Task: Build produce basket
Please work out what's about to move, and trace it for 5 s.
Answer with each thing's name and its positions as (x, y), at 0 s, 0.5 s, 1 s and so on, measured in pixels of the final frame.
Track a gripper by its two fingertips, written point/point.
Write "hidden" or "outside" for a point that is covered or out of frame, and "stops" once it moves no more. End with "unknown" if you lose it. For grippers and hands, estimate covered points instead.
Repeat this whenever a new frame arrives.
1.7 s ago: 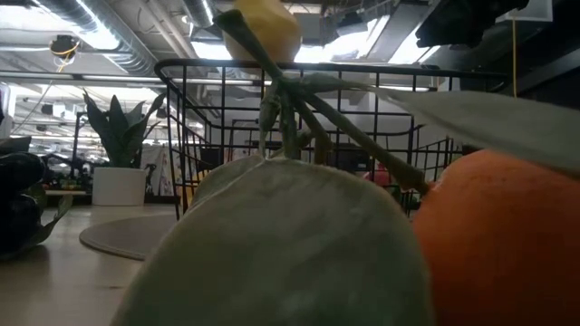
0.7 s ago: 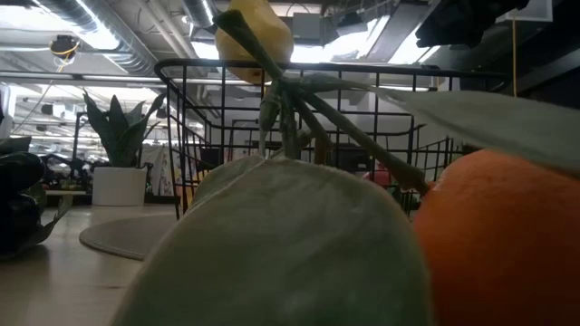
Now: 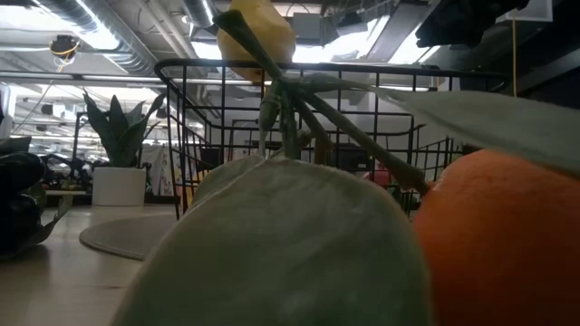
yellow pear: (256, 39) (245, 105) (242, 159) (266, 163) stops
robot's left gripper: outside (269, 12)/(268, 12) (273, 19)/(268, 14) (276, 29)/(273, 27) (218, 67)/(212, 66) (194, 70)/(189, 69) (172, 67)/(166, 67) (149, 30)/(146, 29) (164, 54)/(165, 51) (161, 98)/(163, 96) (161, 98)/(162, 96)
robot's right gripper: (417, 42)/(418, 50) (417, 42)/(418, 49) (416, 41)/(418, 48) (416, 41)/(418, 49) (435, 72)/(438, 80) (450, 104)/(454, 112) (451, 125)/(457, 133) (449, 124)/(455, 132) (448, 124)/(454, 131) (452, 131)/(458, 139) (452, 153)/(460, 159)

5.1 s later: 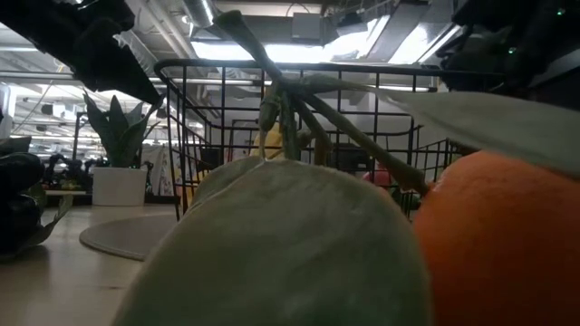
green pear: hidden hidden hidden hidden hidden (430, 151) (389, 114) (368, 74) (358, 34) (350, 13) (342, 24)
robot's right gripper: (450, 154)/(458, 160) (445, 160)/(452, 166) (442, 158)/(449, 164) (445, 160)/(446, 161) (444, 160)/(444, 160) (420, 132)/(420, 132) (398, 96)/(398, 96) (373, 25)/(373, 25) outside outside (373, 13)/(373, 13)

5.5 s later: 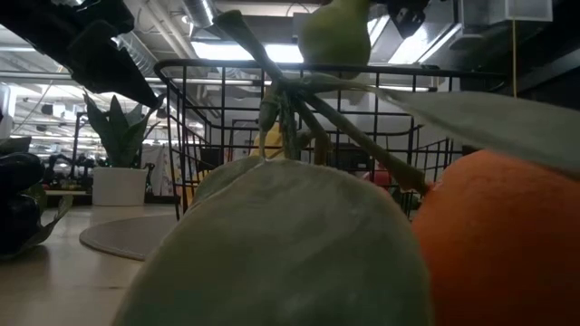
green pear: (335, 35) (354, 38) (362, 52) (367, 75) (365, 101) (359, 128) (352, 154) (350, 165) stops
robot's right gripper: outside outside (394, 6)/(394, 6) (386, 38)/(386, 38) (373, 67)/(371, 73) (384, 42)/(382, 54) (527, 78)/(519, 94) (558, 143)/(558, 150) (558, 188)/(559, 195) outside outside

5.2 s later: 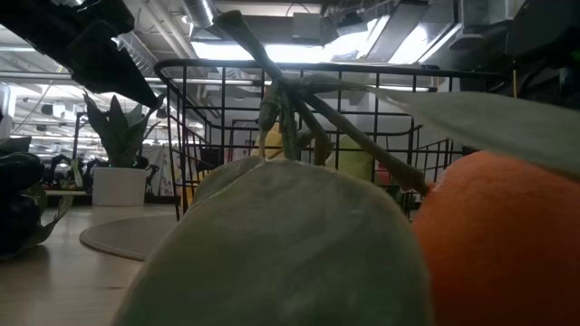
yellow pear: (266, 163) (266, 163) (245, 150) (244, 163) (259, 169) (261, 169) (272, 165) (280, 165) (289, 165) (294, 165) (294, 165)
green pear: (350, 165) (350, 165) (341, 150) (348, 173) (347, 174) (346, 174) (343, 172) (346, 173) stops
black wire basket: (331, 156) (331, 156) (321, 129) (343, 142) (344, 143) (343, 144) (333, 149) (341, 152) (349, 155) (353, 157) (353, 157)
round grey placemat: (258, 240) (258, 240) (255, 240) (249, 241) stops
robot's right gripper: outside outside (546, 18)/(530, 33) (545, 56)/(534, 66) outside (559, 155)/(550, 159) (483, 150)/(479, 151) (509, 162)/(505, 163) (545, 171)/(540, 170) (487, 146)/(488, 142) (431, 57)/(437, 54)

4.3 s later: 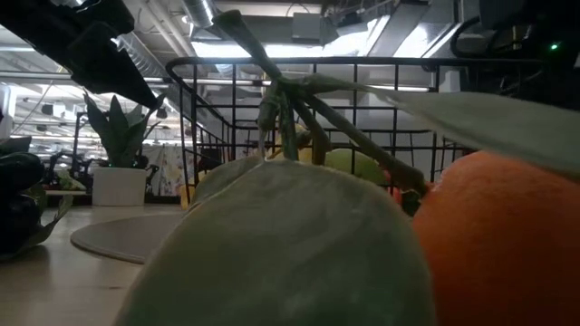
dark purple sweet potato: hidden hidden (416, 29) (372, 20) (367, 25) (372, 34) (376, 43) (366, 73) (370, 60) (376, 55) (379, 107)
robot's right gripper: (508, 161)/(507, 158) (445, 94)/(450, 91) (404, 33)/(409, 32) (352, 13)/(353, 16) (352, 27)/(352, 32) (359, 41)/(359, 45) (369, 45)/(367, 51) (359, 81)/(358, 85) (362, 70)/(359, 77) (369, 58)/(364, 70) (376, 38)/(367, 58)

